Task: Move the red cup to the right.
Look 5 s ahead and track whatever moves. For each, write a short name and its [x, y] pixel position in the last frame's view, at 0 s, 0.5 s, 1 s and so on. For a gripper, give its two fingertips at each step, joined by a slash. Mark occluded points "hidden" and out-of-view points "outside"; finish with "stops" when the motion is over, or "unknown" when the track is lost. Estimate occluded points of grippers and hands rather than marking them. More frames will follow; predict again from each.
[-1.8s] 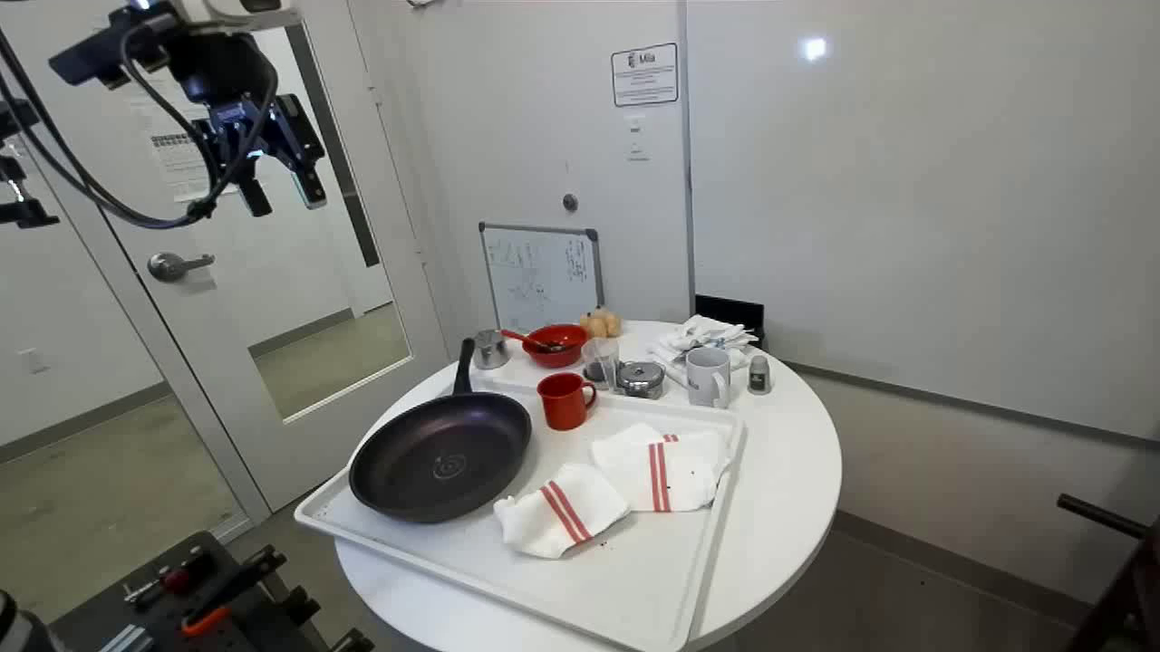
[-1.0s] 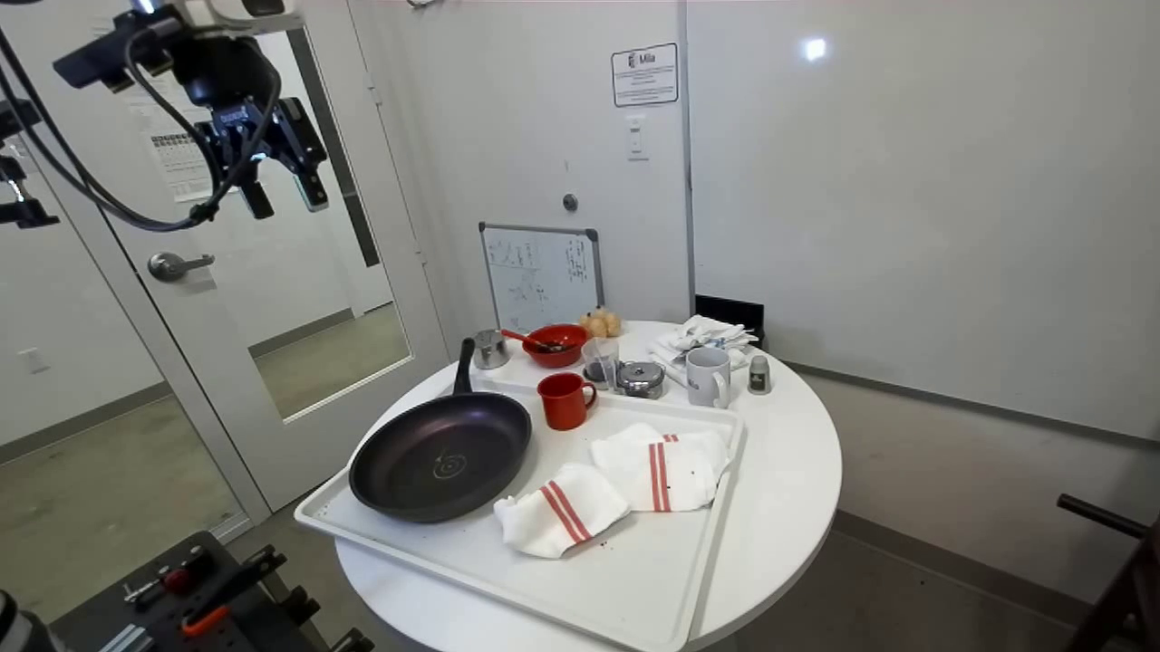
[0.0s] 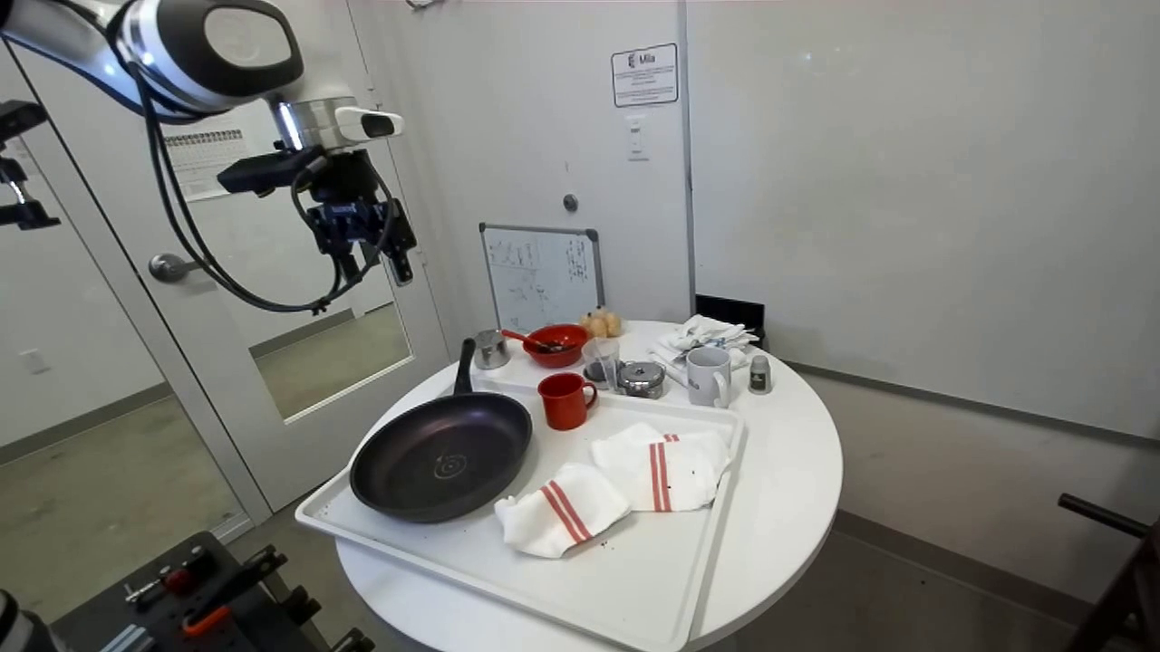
gripper: [407, 283]/[361, 283] [441, 314]/[397, 312] [474, 325]/[433, 320] [507, 327]/[470, 319] [518, 333]/[489, 319] [522, 332]/[496, 315] [537, 359]/[512, 341] [554, 377]/[532, 359] [569, 380]/[550, 363] [574, 390]/[557, 372] [581, 402]/[564, 383]

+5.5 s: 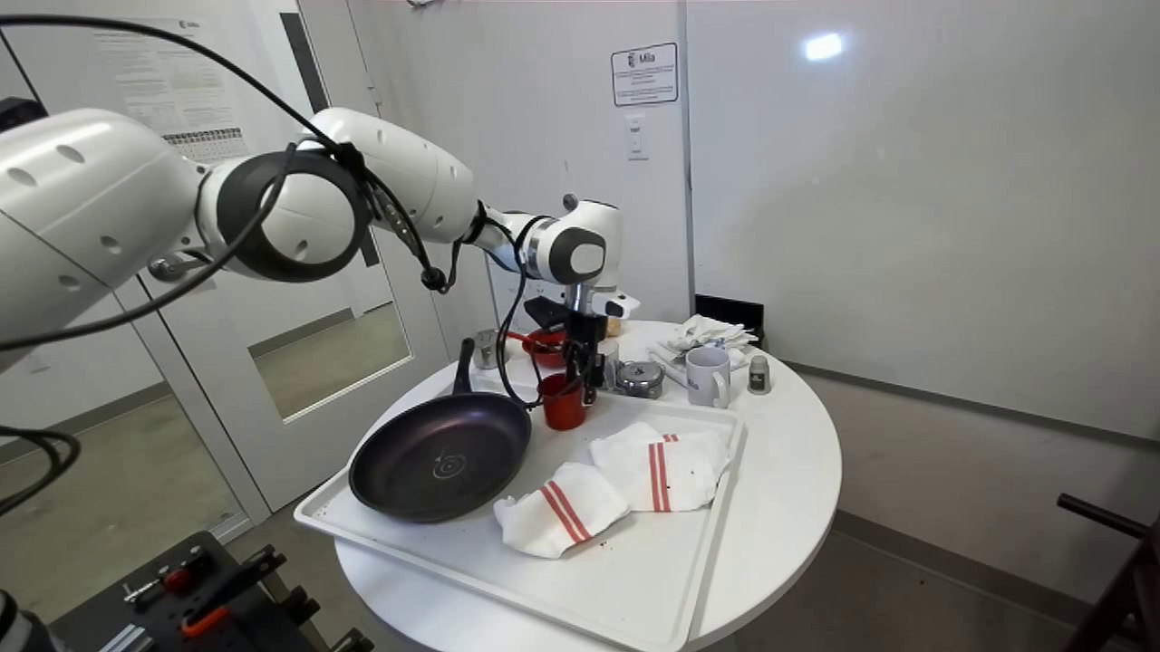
red cup: [565, 402] [572, 400] [578, 399] [587, 401] [604, 404] [621, 407] [635, 410] [648, 410] [660, 411] stops
gripper: [588, 407]/[572, 389] [584, 407]/[576, 397] [582, 401]/[581, 399] [591, 404]/[590, 402] [609, 413]/[608, 411] [625, 418]/[623, 416] [640, 423]/[639, 420] [653, 426]/[653, 423] [659, 425]/[659, 422] stops

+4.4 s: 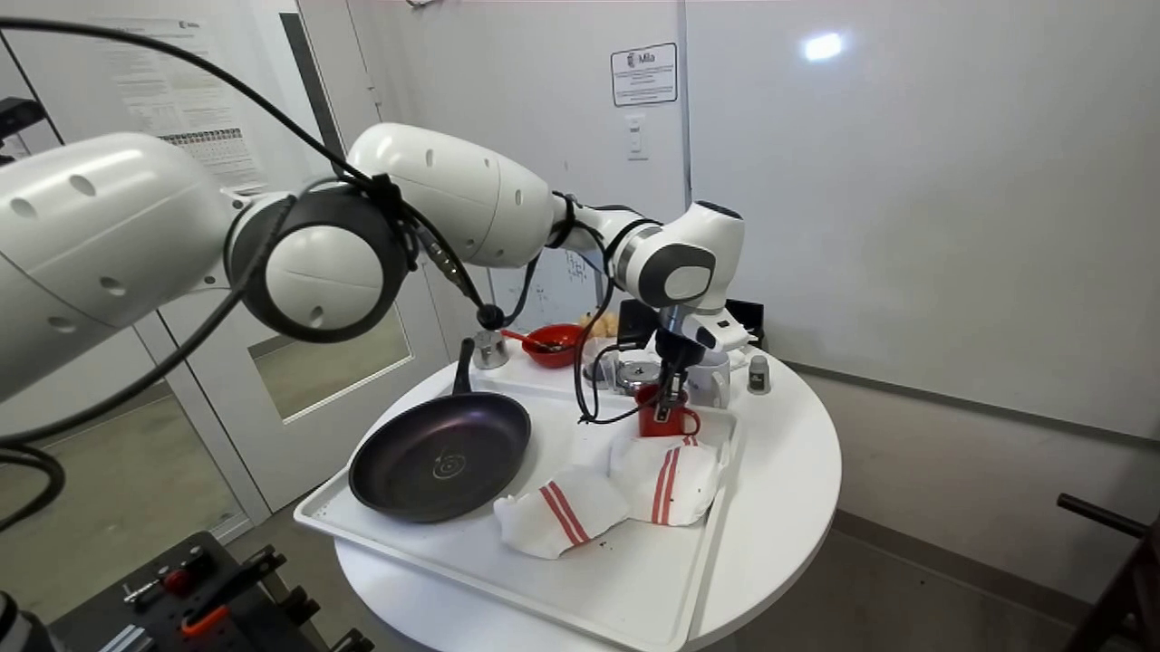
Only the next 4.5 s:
gripper: [662, 424]/[662, 421] [663, 424]/[663, 421] [663, 433]/[663, 414] [664, 433]/[664, 402] [648, 412]/[645, 384] [637, 372]/[627, 349] [602, 360]/[581, 343] [573, 374]/[546, 359] [545, 407]/[515, 391] [505, 451]/[470, 431]

